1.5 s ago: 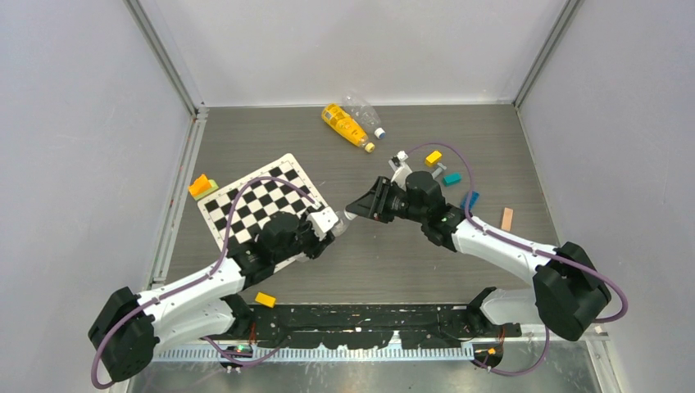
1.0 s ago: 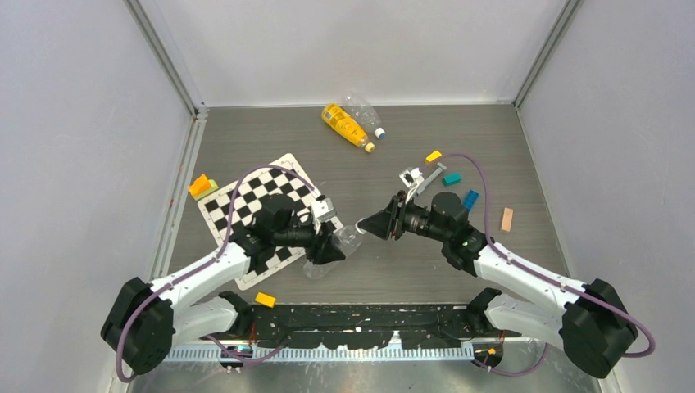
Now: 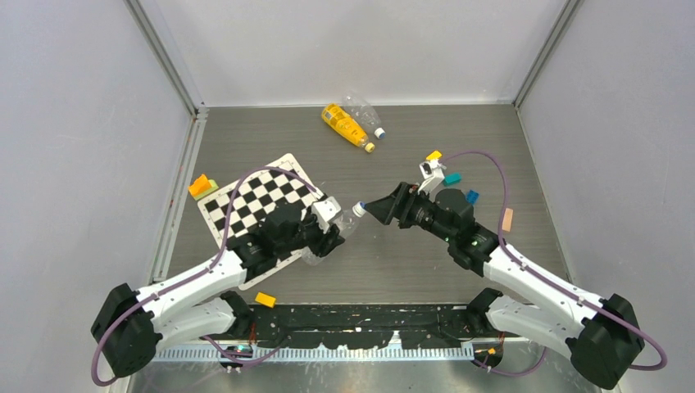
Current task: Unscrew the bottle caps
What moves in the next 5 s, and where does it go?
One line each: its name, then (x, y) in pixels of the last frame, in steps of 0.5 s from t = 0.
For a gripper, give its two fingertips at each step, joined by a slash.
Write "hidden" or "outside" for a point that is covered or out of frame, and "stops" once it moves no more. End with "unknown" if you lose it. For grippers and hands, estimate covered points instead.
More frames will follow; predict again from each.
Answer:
clear plastic bottle: (331, 236) (330, 239) (329, 242) (333, 255) (330, 243) (327, 237) (326, 237) (329, 247) (331, 249) (329, 242) (326, 238)
blue and white bottle cap: (359, 208) (359, 214) (358, 219) (363, 232) (357, 216) (355, 210) (354, 213) (360, 224) (362, 226) (359, 217) (354, 213)
robot's left gripper: (334, 225)/(343, 237) (331, 223)/(340, 236) (329, 225)/(339, 237) (343, 248)/(347, 261) (335, 235)/(342, 248) (328, 226)/(338, 239) (328, 225)/(337, 237) (335, 236)/(342, 249) (344, 248)/(347, 263) (332, 229)/(340, 242) (326, 227)/(335, 239)
robot's right gripper: (366, 206)/(382, 206) (356, 205)/(367, 208) (355, 209)/(360, 209) (363, 232)/(366, 227) (365, 226)/(378, 217) (361, 204)/(373, 205) (354, 206)/(360, 208) (361, 219)/(366, 217) (366, 233)/(373, 222) (362, 207)/(377, 205) (355, 207)/(365, 208)

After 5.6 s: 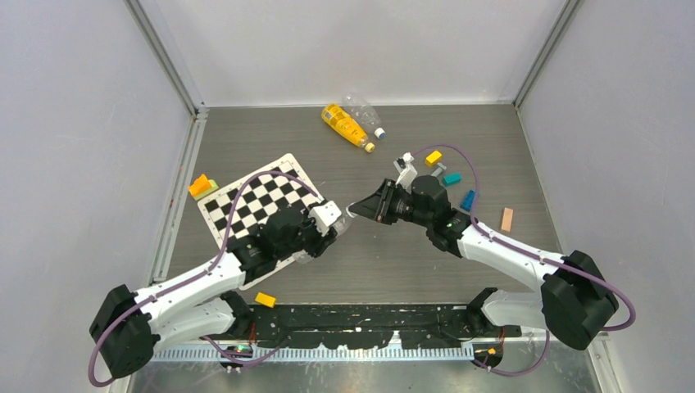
clear plastic bottle: (324, 236) (332, 252) (336, 251) (335, 244) (328, 233) (325, 229) (324, 230) (325, 238) (330, 251) stops
blue and white bottle cap: (351, 211) (366, 230) (374, 235) (372, 224) (361, 211) (356, 210) (354, 209) (356, 217) (364, 228) (369, 232) (372, 230)
robot's left gripper: (326, 225)/(335, 237) (340, 241)/(344, 253) (346, 247)/(348, 259) (347, 238)/(352, 251) (332, 225)/(341, 238) (325, 219)/(336, 231) (324, 219)/(334, 232) (329, 229)/(337, 241) (340, 247)/(343, 258) (347, 249)/(347, 261) (349, 247)/(348, 259)
robot's right gripper: (353, 209)/(356, 209) (366, 228)/(370, 224) (376, 240)/(379, 232) (371, 220)/(381, 208) (369, 198)/(381, 199) (358, 204)/(366, 207) (353, 205)/(358, 207) (360, 219)/(364, 216) (365, 232)/(367, 225) (373, 235)/(374, 226) (375, 231)/(376, 223)

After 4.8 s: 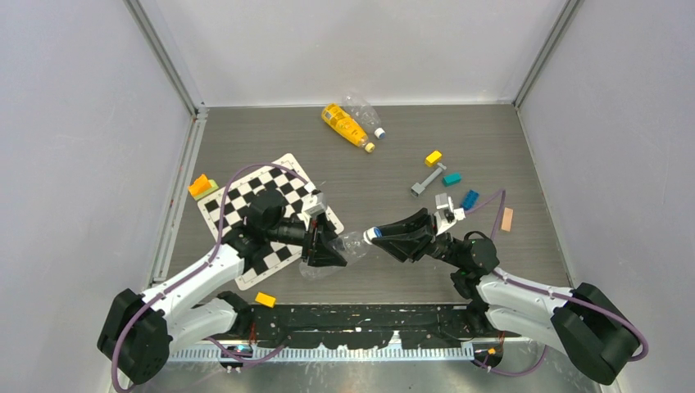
clear plastic bottle: (336, 254) (335, 247) (332, 243) (329, 239) (333, 238) (331, 233) (329, 230) (328, 230) (327, 230) (330, 236) (331, 245)
blue and white bottle cap: (372, 235) (371, 225) (367, 219) (363, 215) (368, 216) (366, 215) (362, 213) (361, 212) (360, 212) (364, 219) (367, 229)
robot's left gripper: (347, 249)/(347, 261) (347, 241)/(348, 254) (342, 229)/(346, 242) (338, 230)/(343, 243) (335, 225)/(343, 238) (329, 223)/(339, 236) (328, 219)/(339, 232) (328, 217)/(339, 230) (328, 218)/(339, 231) (332, 222)/(341, 237) (337, 237)/(342, 253)
robot's right gripper: (374, 235)/(375, 226) (373, 224)/(375, 217) (369, 209)/(372, 205) (364, 214)/(370, 207) (370, 204)/(380, 200) (370, 200)/(383, 203) (361, 206)/(372, 211) (359, 203)/(363, 206) (359, 206)/(363, 208) (364, 217)/(368, 215) (367, 232)/(369, 222)

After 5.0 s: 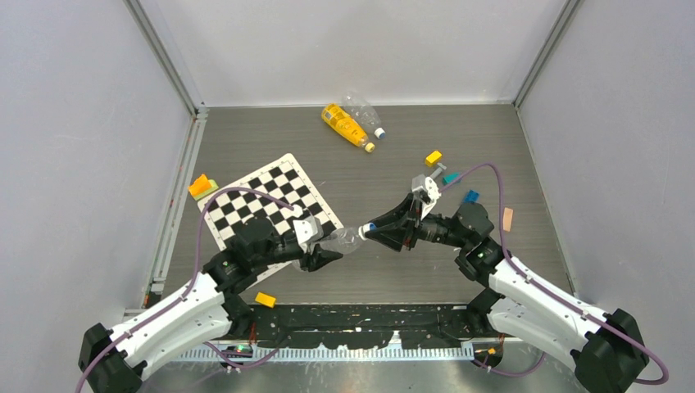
clear plastic bottle: (331, 246) (323, 236) (314, 225) (315, 225) (317, 226) (318, 227) (322, 228) (328, 231) stops
blue and white bottle cap: (367, 230) (381, 212) hidden hidden hidden hidden (429, 204) hidden hidden hidden hidden
robot's left gripper: (336, 236)/(342, 252) (334, 236)/(339, 252) (313, 216)/(324, 229) (315, 217)/(326, 228) (317, 218)/(327, 230) (319, 219)/(330, 231) (321, 220)/(331, 231) (330, 221)/(340, 232) (334, 223)/(343, 234) stops
robot's right gripper: (367, 231)/(369, 221) (374, 232)/(376, 220) (408, 200)/(418, 201) (430, 203)/(439, 207) (426, 200)/(436, 204) (425, 198)/(441, 205) (424, 195)/(440, 201) (387, 190)/(398, 195) (352, 203)/(364, 203) (351, 201)/(363, 201) (347, 200)/(355, 200)

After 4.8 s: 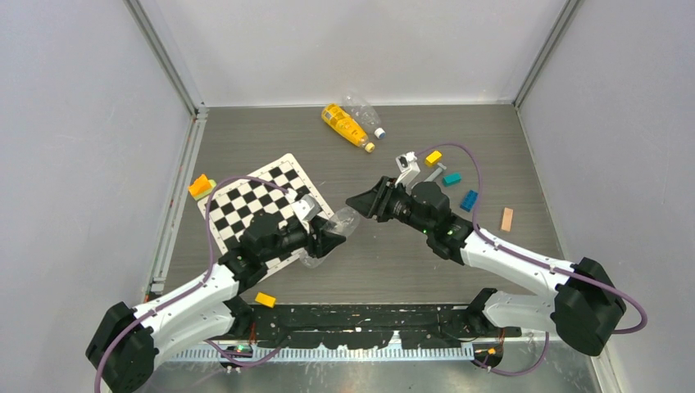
clear plastic bottle: (331, 233) (331, 234) (339, 235) (391, 203) (435, 187) (449, 188) (446, 184) (446, 182) (446, 182) (446, 182) hidden
robot's left gripper: (337, 225)/(345, 236) (335, 224)/(343, 235) (329, 216)/(348, 239) (317, 207)/(340, 228) (310, 204)/(335, 225) (309, 205)/(334, 225) (309, 205)/(334, 225) (309, 206)/(335, 226) (308, 206)/(334, 225) (292, 203)/(322, 214) (274, 203)/(306, 208)
robot's right gripper: (349, 200)/(356, 200) (347, 202)/(353, 202) (348, 205)/(355, 205) (390, 186)/(401, 186) (471, 155)/(483, 159) (464, 159)/(475, 163) (458, 152)/(469, 156) (450, 154)/(471, 159) (446, 148)/(474, 154) (426, 117)/(454, 121) (373, 136)/(397, 136)

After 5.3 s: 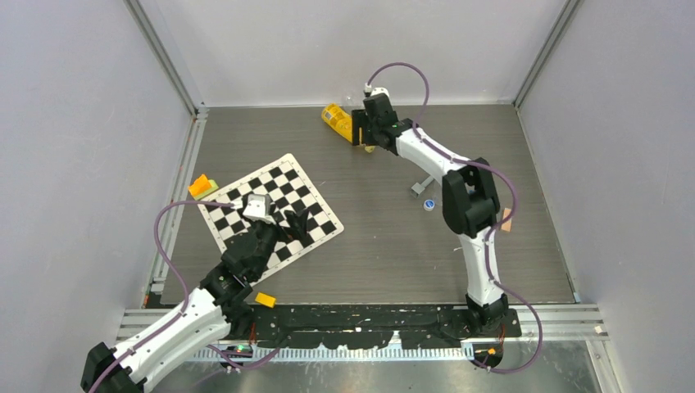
orange bottle with yellow cap: (347, 127) (347, 127) (344, 128) (343, 154) (350, 169) (355, 179) (359, 227) (354, 247) (351, 255) (354, 251) (352, 239)
robot's left gripper: (275, 204)/(306, 208) (277, 205)/(308, 209) (278, 207)/(309, 210) (274, 208)/(306, 212) (273, 208)/(304, 212) (278, 206)/(309, 213) (303, 200)/(330, 220) (325, 212)/(346, 235) (335, 226)/(351, 250) (343, 234)/(350, 248) (337, 220)/(348, 236)
robot's right gripper: (355, 139)/(376, 137) (349, 132)/(369, 129) (347, 141)/(360, 138) (350, 170)/(363, 166) (356, 193)/(372, 186) (365, 197)/(378, 192) (374, 248)/(383, 240) (371, 267)/(378, 257) (372, 272)/(377, 259) (375, 261)/(381, 247) (370, 248)/(381, 233)

